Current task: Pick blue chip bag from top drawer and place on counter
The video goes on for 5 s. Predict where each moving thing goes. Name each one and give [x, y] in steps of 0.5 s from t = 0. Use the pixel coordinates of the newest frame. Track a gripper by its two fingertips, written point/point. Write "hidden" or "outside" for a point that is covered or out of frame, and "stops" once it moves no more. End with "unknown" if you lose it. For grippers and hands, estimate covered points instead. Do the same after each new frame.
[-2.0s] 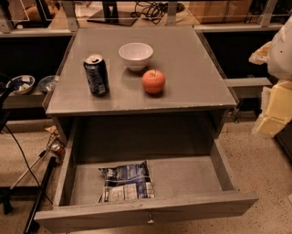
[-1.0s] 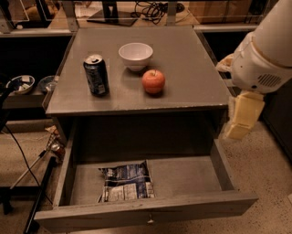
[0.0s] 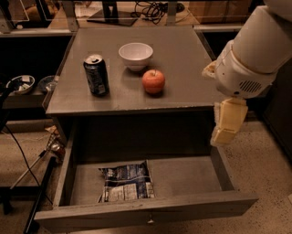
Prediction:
robot gripper: [216, 144]/[203, 74] [210, 152]/[196, 81] [203, 159]/[188, 89] [196, 162]/[182, 94] [188, 165]/[175, 99] [182, 167]/[168, 102] [169, 169]/[155, 107] [163, 172]/[149, 111] [152, 175]/[139, 117] [155, 179]/[141, 121] [154, 181]/[140, 122]

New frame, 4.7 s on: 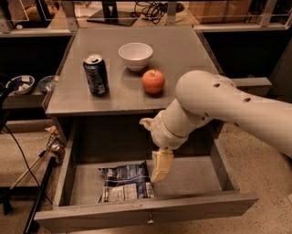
robot gripper: [155, 181]/[140, 122] [154, 181]/[139, 123] [149, 181]/[133, 126] [144, 182]/[127, 130] [144, 190]/[128, 137] [144, 195]/[128, 142] [149, 193]/[131, 142] [152, 190]/[134, 142] [150, 195]/[132, 147] [148, 197]/[131, 153] [144, 192]/[132, 160]

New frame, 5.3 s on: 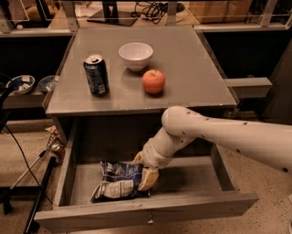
blue chip bag: [123, 181] [124, 181] [125, 181] [129, 179] [136, 171] [141, 166] [143, 164] [162, 158] [177, 150] [191, 142] [205, 133]
robot gripper: [141, 188]/[133, 165] [143, 187]/[135, 166] [144, 186]/[137, 167] [147, 183]/[140, 165] [154, 176]/[148, 158] [160, 171]/[154, 153] [162, 170]/[156, 151] [181, 166]/[176, 146] [197, 159]/[192, 139] [212, 152]/[207, 131] [226, 144]/[222, 122]

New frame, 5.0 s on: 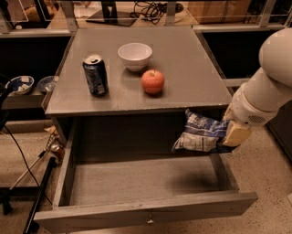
blue chip bag: [205, 133] [210, 122] [215, 111] [219, 92] [222, 81] [220, 79] [214, 75] [203, 75] [193, 77] [190, 78] [189, 77]
robot gripper: [226, 144]/[222, 122] [232, 132]/[227, 111] [237, 121]/[233, 99] [239, 98]/[235, 79] [241, 87]/[237, 69] [239, 84]/[235, 66] [232, 80]/[229, 63] [222, 80]/[219, 63] [212, 82]/[210, 65] [208, 84]/[206, 67] [207, 83]/[205, 66]

